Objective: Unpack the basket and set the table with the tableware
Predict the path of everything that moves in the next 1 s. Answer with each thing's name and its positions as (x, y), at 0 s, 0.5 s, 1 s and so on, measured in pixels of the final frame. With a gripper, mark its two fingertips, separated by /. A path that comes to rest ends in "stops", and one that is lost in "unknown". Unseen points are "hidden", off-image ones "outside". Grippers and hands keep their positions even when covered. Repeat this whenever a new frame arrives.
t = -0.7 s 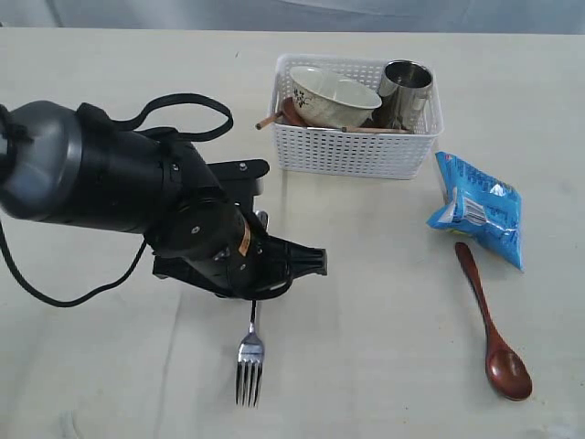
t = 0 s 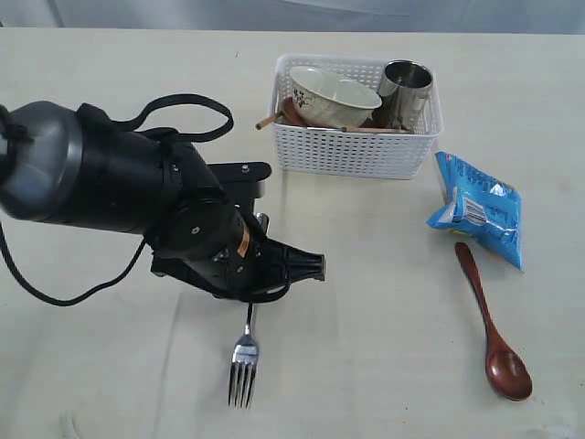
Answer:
metal fork: (250, 312) (248, 298) (250, 297)
robot's left gripper: (260, 280)/(265, 280) (253, 267)/(257, 267) (251, 269)/(265, 267)

